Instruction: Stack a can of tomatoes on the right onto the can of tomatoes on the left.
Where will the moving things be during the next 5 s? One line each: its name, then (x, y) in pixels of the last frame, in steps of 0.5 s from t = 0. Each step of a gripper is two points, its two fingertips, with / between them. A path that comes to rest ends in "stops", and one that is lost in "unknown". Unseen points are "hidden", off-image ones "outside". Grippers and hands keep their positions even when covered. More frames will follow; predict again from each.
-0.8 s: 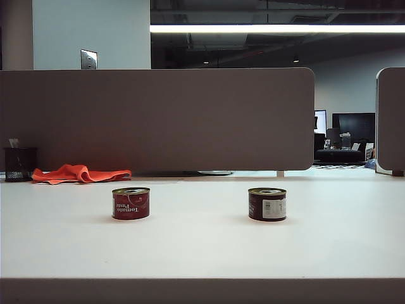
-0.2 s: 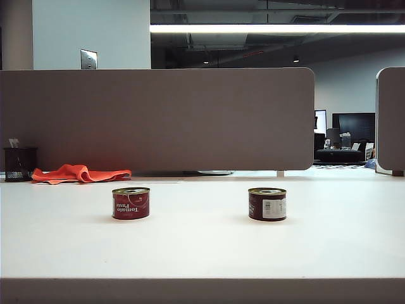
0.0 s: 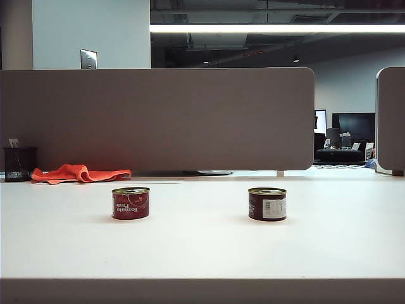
dark red tomato paste can with barcode label: (267, 204) (267, 204) (267, 204) (267, 204) (267, 204) (267, 204) (267, 204) (267, 204) (267, 204) (265, 200) (210, 149)
robot's left gripper: outside outside outside outside (6, 6)/outside stops
robot's right gripper: outside outside outside (346, 25)/(346, 25) (271, 96)/(311, 104) (243, 149)/(283, 149) (246, 184)/(288, 185) (251, 191)/(295, 192) (246, 204)/(290, 205) (253, 203)/(283, 204) (212, 141)/(239, 145)

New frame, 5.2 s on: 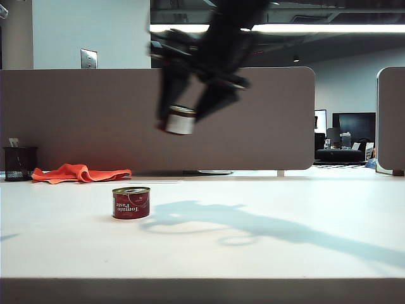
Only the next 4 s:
dark red tomato paste can with barcode label: (177, 119) (133, 163) (130, 176) stops
robot's left gripper: (7, 8)/outside (5, 12)/outside (5, 12)/outside (6, 10)/outside outside outside outside outside outside
robot's right gripper: (163, 116)/(191, 121) (119, 168)/(150, 165) (110, 164)/(146, 162) (180, 32)/(180, 32) outside outside outside outside outside

